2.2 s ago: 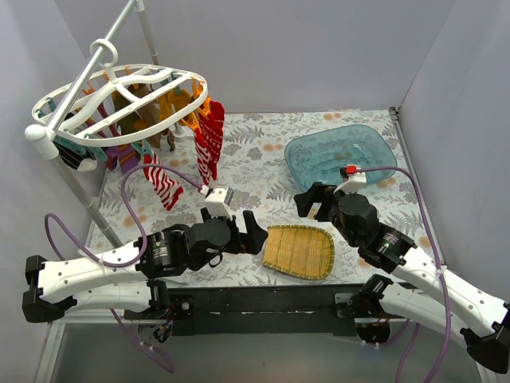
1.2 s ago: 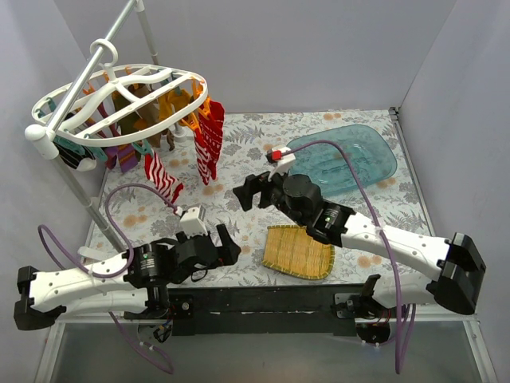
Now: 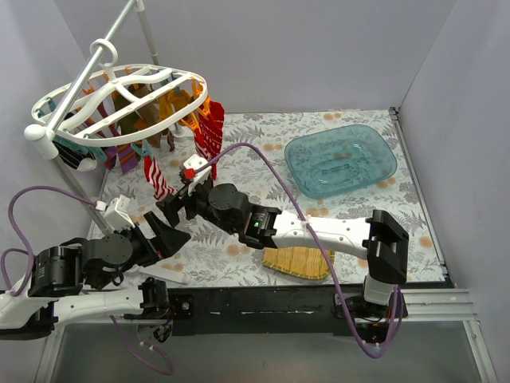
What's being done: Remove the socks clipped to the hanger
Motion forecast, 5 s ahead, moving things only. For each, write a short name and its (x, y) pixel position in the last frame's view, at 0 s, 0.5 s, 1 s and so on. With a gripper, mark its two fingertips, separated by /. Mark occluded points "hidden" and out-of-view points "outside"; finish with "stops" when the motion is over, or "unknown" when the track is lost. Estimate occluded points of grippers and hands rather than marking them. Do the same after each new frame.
red-white striped Santa sock: (159, 180) (160, 176) (161, 182) (167, 178) (175, 178) (184, 174) (192, 171) (195, 170) (192, 171) (189, 173) (185, 177)
red-white striped sock: (202, 156) (202, 156) (202, 156) (202, 156) (204, 154) (206, 149) (208, 144) (210, 142) (210, 143) (209, 143) (207, 150)
robot's left gripper: (167, 244)/(190, 234) (160, 236)/(180, 227) (158, 230)/(179, 221) (158, 225)/(179, 215) (162, 225)/(184, 215) (186, 217)/(209, 211) (176, 196)/(195, 187) (168, 173)/(186, 160) (167, 167)/(187, 152) (181, 181)/(200, 170) (191, 185)/(196, 183)
robot's right gripper: (157, 202)/(180, 181) (152, 202)/(175, 180) (153, 198)/(176, 178) (168, 184)/(169, 184) (187, 185)/(187, 185) (200, 187)/(200, 187) (208, 185)/(208, 185) (205, 189)/(205, 189) (198, 193)/(198, 193) (196, 193)/(196, 193) (195, 197)/(195, 197)

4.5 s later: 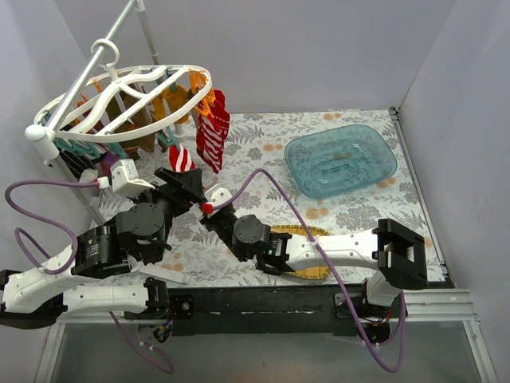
red-white striped Santa sock: (190, 172) (185, 177) (184, 178) (187, 179) (191, 180) (184, 183) (172, 194) (169, 196) stops
red-white striped sock: (210, 143) (207, 150) (206, 153) (206, 151) (209, 143) (209, 143) (206, 152) (198, 163) (198, 161) (202, 157) (202, 158)
robot's left gripper: (181, 180)/(200, 169) (191, 185)/(196, 183) (187, 189)/(203, 181) (172, 174)/(190, 161) (153, 165)/(172, 147) (161, 163)/(181, 146) (160, 162)/(179, 147) (150, 163)/(170, 148) (126, 158)/(145, 142) (136, 156)/(157, 143) (142, 156)/(160, 147)
robot's right gripper: (196, 193)/(196, 193) (195, 196)/(195, 196) (198, 194)/(198, 194) (199, 197)/(199, 197) (200, 197)/(200, 197) (192, 199)/(192, 199) (179, 211)/(179, 211) (178, 210)/(178, 210) (176, 211)/(176, 211) stops

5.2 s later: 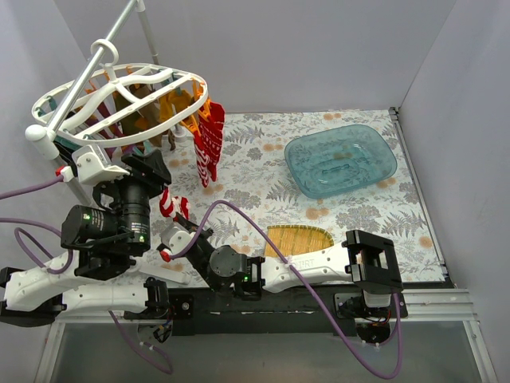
red-white striped Santa sock: (169, 199) (169, 196) (166, 199) (162, 205) (160, 207) (161, 208) (163, 209) (167, 209) (175, 211) (185, 213) (187, 211)
robot's right gripper: (174, 213)/(174, 213) (174, 213)/(174, 213) (172, 213)/(172, 213) (161, 223)/(161, 223) (160, 224)/(160, 224) (160, 224)/(160, 224) (163, 227)/(163, 227) (171, 223)/(171, 223) (177, 224)/(177, 224) (181, 222)/(181, 222) (183, 221)/(183, 221)

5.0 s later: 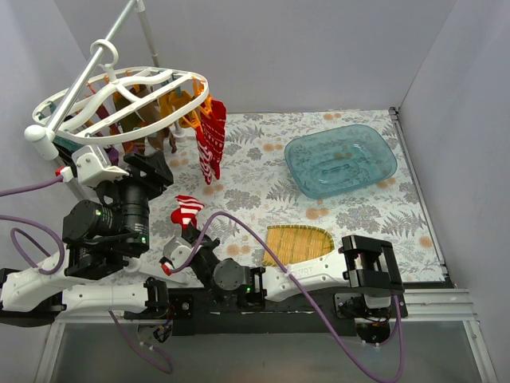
red-white striped Santa sock: (187, 211) (194, 214) (210, 218) (254, 207) (298, 178) (325, 180) (329, 178) stops
red-white striped sock: (204, 156) (204, 155) (203, 156) (200, 159) (195, 162) (192, 166) (191, 166) (190, 167) (190, 167) (190, 168) (192, 172)
robot's left gripper: (139, 160)/(160, 149) (139, 162)/(171, 148) (175, 172)/(214, 167) (199, 182)/(237, 179) (216, 199)/(252, 199) (223, 221)/(256, 222) (219, 239)/(249, 238) (207, 254)/(236, 250) (197, 258)/(226, 254) (194, 257)/(223, 253) (196, 255)/(225, 249)
robot's right gripper: (183, 221)/(183, 221) (187, 220)/(187, 220) (210, 217)/(210, 217) (253, 202)/(253, 202) (300, 170)/(300, 170) (327, 165)/(328, 165) (309, 156)/(331, 157) (229, 188)/(246, 175) (180, 191)/(202, 173) (179, 173)/(202, 157) (189, 166)/(189, 166)

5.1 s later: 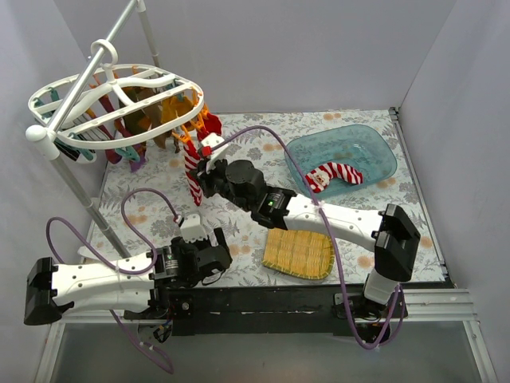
red-white striped sock: (193, 172) (204, 169) (213, 165) (211, 168) (211, 176) (211, 177) (211, 178) (212, 179) (213, 179) (211, 180) (204, 186)
robot's left gripper: (198, 253)/(226, 247) (211, 235)/(236, 228) (200, 215)/(227, 205) (195, 198)/(226, 190) (213, 190)/(217, 189) (222, 196)/(225, 196) (226, 198)/(228, 198) (227, 197)/(229, 197) stops
robot's right gripper: (191, 169)/(191, 169) (213, 159)/(213, 159) (209, 169)/(209, 169) (207, 178)/(207, 178) (206, 180)/(206, 180) (208, 178)/(213, 166) (205, 156)/(213, 139) (184, 147)/(193, 128) (169, 153)/(180, 133) (174, 134)/(177, 130) (174, 139)/(182, 129)

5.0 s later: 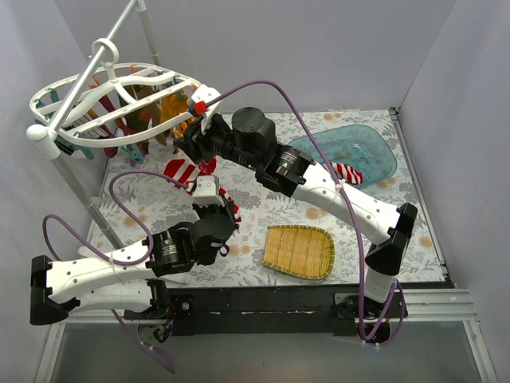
red-white striped sock: (203, 187) (207, 194) (221, 197) (240, 203) (251, 209) (263, 216) (277, 199) (300, 172) (335, 157) (333, 169) (335, 164)
robot's left gripper: (229, 200)/(231, 200) (233, 203)/(235, 203) (245, 209)/(247, 209) (264, 221)/(266, 222) (273, 232)/(275, 233) (277, 234)/(279, 235) (277, 231)/(283, 237) (262, 218)/(287, 237) (256, 219)/(283, 235) (234, 220)/(264, 225) (202, 246)/(231, 239)
robot's right gripper: (173, 141)/(183, 128) (204, 156)/(224, 138) (250, 185)/(269, 174) (262, 193)/(274, 190) (266, 197)/(275, 193) (266, 203)/(276, 202) (270, 202)/(270, 202) (307, 146)/(307, 146) (334, 136)/(351, 142) (299, 136)/(321, 133) (228, 173)/(245, 162)

